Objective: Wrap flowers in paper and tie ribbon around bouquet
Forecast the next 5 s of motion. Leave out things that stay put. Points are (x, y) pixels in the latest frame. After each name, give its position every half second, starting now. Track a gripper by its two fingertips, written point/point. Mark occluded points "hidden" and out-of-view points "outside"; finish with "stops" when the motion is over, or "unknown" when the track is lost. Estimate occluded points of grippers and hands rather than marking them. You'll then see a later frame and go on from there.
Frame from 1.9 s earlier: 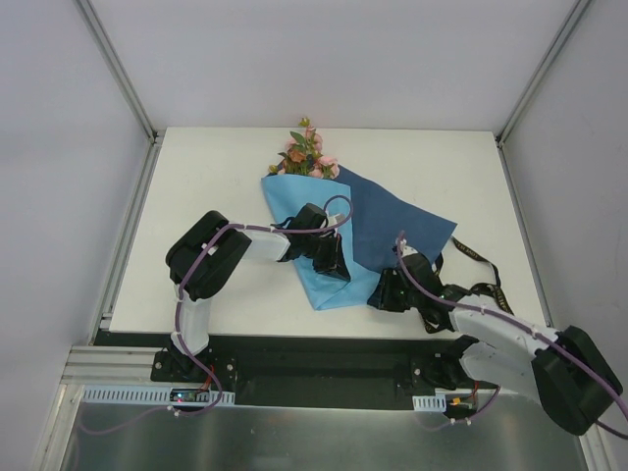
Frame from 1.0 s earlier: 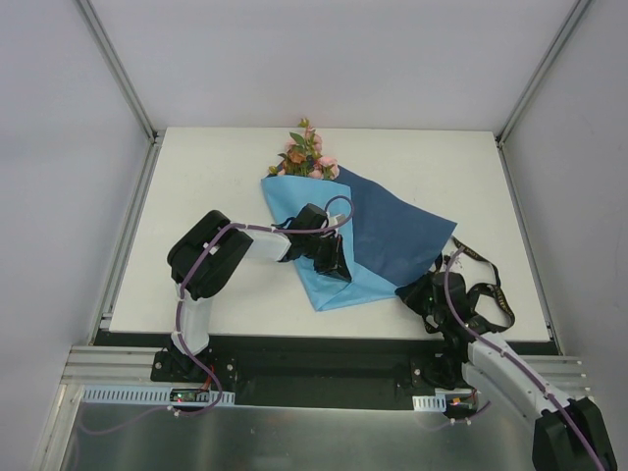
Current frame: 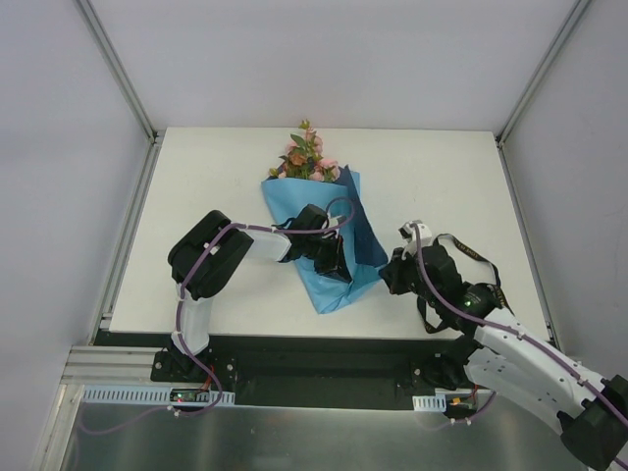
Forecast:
blue wrapping paper: (327, 233) (350, 233) (355, 236) (355, 238) (355, 238) (352, 237) (348, 235) (345, 233) (347, 236) (347, 241) (346, 242)
robot's left gripper: (352, 280)/(352, 280) (352, 280)/(352, 280) (352, 281)/(352, 281) (355, 288)/(357, 288) (359, 291)/(359, 291) (359, 291)/(359, 291) (360, 292)/(360, 292) (361, 292)/(361, 292) (356, 295)/(356, 295) (362, 306)/(362, 306) (363, 305)/(363, 305)
robot's right gripper: (379, 271)/(379, 271) (366, 303)/(380, 301) (345, 289)/(345, 289) (355, 301)/(355, 301) (387, 289)/(405, 296) (400, 291)/(410, 300) (407, 289)/(407, 289) (385, 278)/(385, 278) (394, 272)/(394, 272) (391, 268)/(391, 268) (390, 269)/(390, 269)

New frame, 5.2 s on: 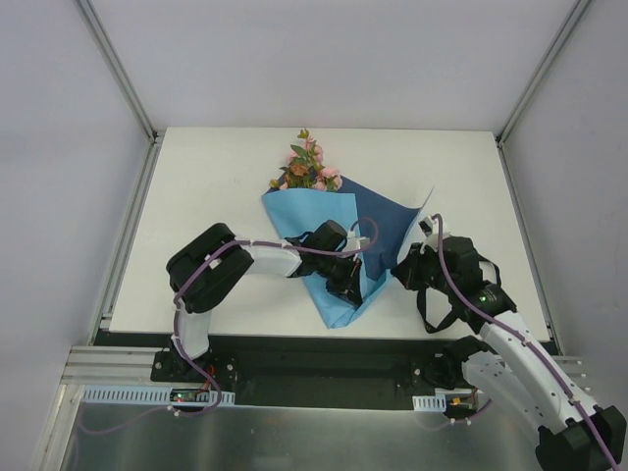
blue wrapping paper: (345, 242) (344, 242) (343, 242) (340, 241) (337, 239) (324, 242) stops
robot's left gripper: (363, 306)/(363, 306) (365, 314)/(366, 314) (357, 316)/(358, 316) (341, 293)/(341, 293) (348, 294)/(348, 294) (348, 293)/(348, 293) (328, 284)/(329, 283) (282, 261)/(293, 257) (291, 249)/(299, 246) (306, 253)/(307, 253) (307, 257)/(307, 257)
robot's right gripper: (391, 269)/(391, 269) (384, 272)/(384, 272) (387, 273)/(387, 273) (388, 274)/(388, 274) (378, 274)/(378, 274) (342, 292)/(342, 292) (340, 296)/(340, 296) (331, 296)/(331, 296) (325, 296)/(325, 296) (321, 300)/(325, 298) (312, 295)/(317, 293)

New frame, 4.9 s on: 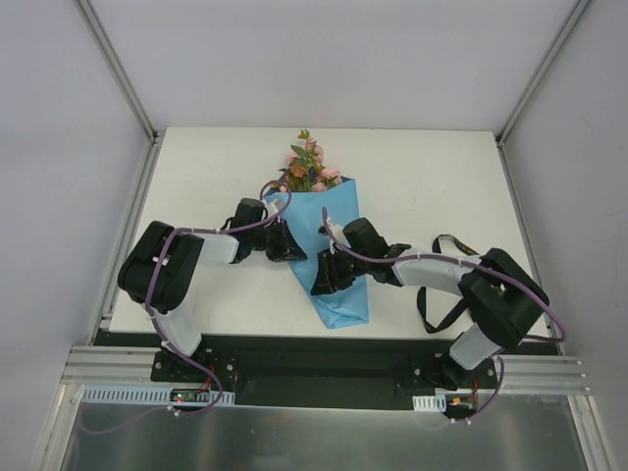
robot's left gripper: (307, 256)/(307, 256) (320, 259)/(321, 259) (316, 263)/(316, 263) (316, 264)/(317, 263) (336, 281)/(336, 281) (325, 300)/(325, 300) (324, 302)/(324, 302) (323, 302)/(323, 302) (322, 302)/(323, 302) (324, 294)/(328, 294) (316, 316)/(316, 316)
robot's right gripper: (311, 293)/(317, 290) (313, 299)/(315, 298) (321, 308)/(324, 307) (334, 293)/(340, 292) (337, 289)/(339, 289) (346, 262)/(348, 263) (348, 226)/(349, 227) (359, 201)/(360, 202) (369, 188)/(375, 193) (349, 280)/(350, 281) (342, 299)/(343, 299)

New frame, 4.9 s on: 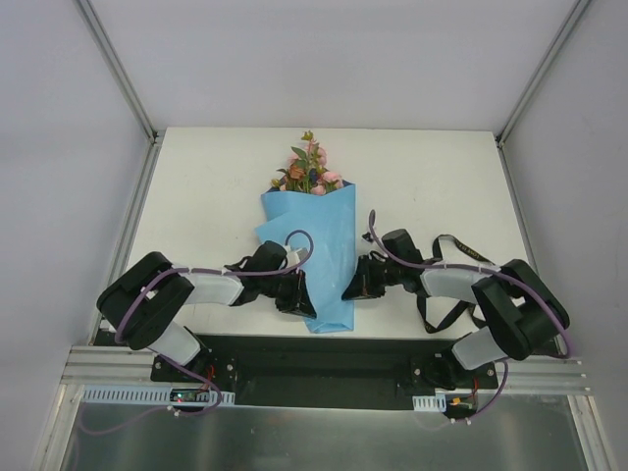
pink artificial flower bunch: (310, 182) (306, 182) (305, 183) (305, 182) (305, 180) (305, 180) (310, 174) (324, 158) (327, 153) stops
blue wrapping paper: (317, 244) (317, 244) (318, 244) (318, 244) (316, 243) (316, 243) (328, 232) (361, 202) (370, 192) stops
black ribbon with gold lettering: (464, 287) (464, 287) (464, 287) (464, 287) (464, 287) (464, 287) (464, 287) (464, 287) (463, 286) (430, 283) (387, 279)
robot's left gripper: (316, 315)/(316, 315) (318, 316)/(318, 316) (320, 316)/(320, 316) (321, 316)/(321, 316) (298, 286)/(314, 285) (273, 286)/(294, 276) (301, 251)/(309, 244) (352, 220)/(359, 214) (352, 214)/(367, 204) (308, 252)/(326, 244) (236, 257)/(259, 245)
robot's right gripper: (342, 297)/(342, 297) (347, 288)/(347, 288) (350, 239)/(350, 239) (352, 183)/(353, 184) (374, 183)/(387, 190) (390, 257)/(410, 260) (408, 264)/(432, 275) (434, 263)/(455, 282) (428, 259)/(442, 270) (452, 253)/(452, 253) (305, 269)/(306, 268)

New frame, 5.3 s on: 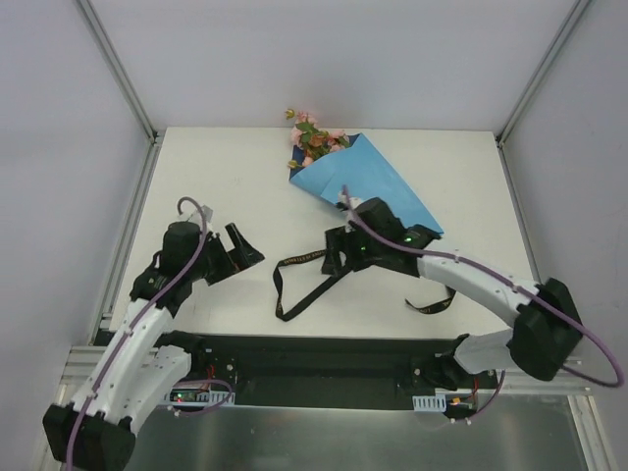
black ribbon with gold lettering: (358, 277) (358, 276) (358, 275) (359, 274) (349, 266) (338, 263) (333, 271) stops
robot's left gripper: (238, 268)/(263, 257) (317, 228)/(338, 238) (335, 235)/(348, 247) (339, 241)/(340, 241) (238, 204)/(238, 204) (165, 221)/(165, 221) (180, 238)/(180, 238) (195, 227)/(214, 204) (329, 220)/(348, 202) (350, 208)/(367, 190) (364, 198)/(364, 198)
robot's right gripper: (322, 269)/(344, 263) (420, 260)/(442, 285) (432, 252)/(440, 278) (437, 269)/(437, 271) (491, 260)/(491, 260) (509, 244)/(509, 244) (483, 255)/(483, 255) (482, 250)/(495, 262) (462, 227)/(488, 250) (453, 229)/(480, 251) (453, 230)/(479, 252)

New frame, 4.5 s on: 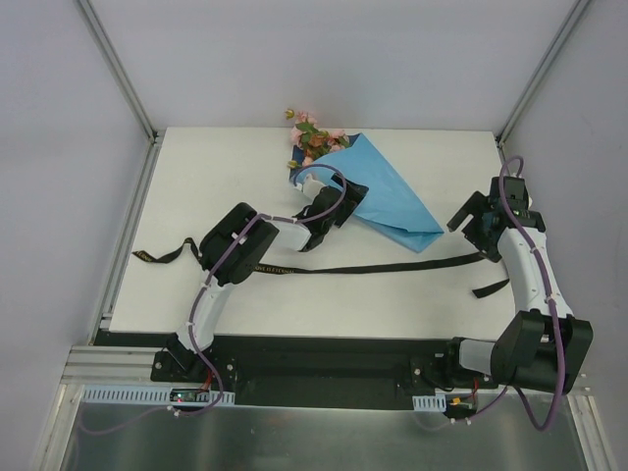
pink artificial flower bunch: (327, 153) (326, 153) (315, 146) (316, 158) (314, 170) (313, 173) stops
blue wrapping paper: (370, 191) (378, 183) (355, 189) (347, 211) (331, 234) (326, 238) (323, 240) stops
robot's left gripper: (352, 207)/(367, 189) (364, 197)/(364, 197) (339, 196)/(339, 196) (326, 210)/(326, 210) (307, 232)/(307, 232) (295, 241)/(302, 237) (235, 236)/(249, 228) (199, 264)/(215, 238) (192, 258)/(210, 233) (198, 250)/(204, 241) (204, 236)/(204, 236)
robot's right gripper: (453, 229)/(479, 251) (452, 231)/(478, 253) (436, 261)/(446, 273) (435, 257)/(440, 264) (428, 241)/(433, 247) (431, 231)/(437, 239) (451, 224)/(474, 246) (485, 231)/(493, 257) (486, 232)/(490, 260) (486, 209)/(500, 236) (485, 224)/(486, 226)

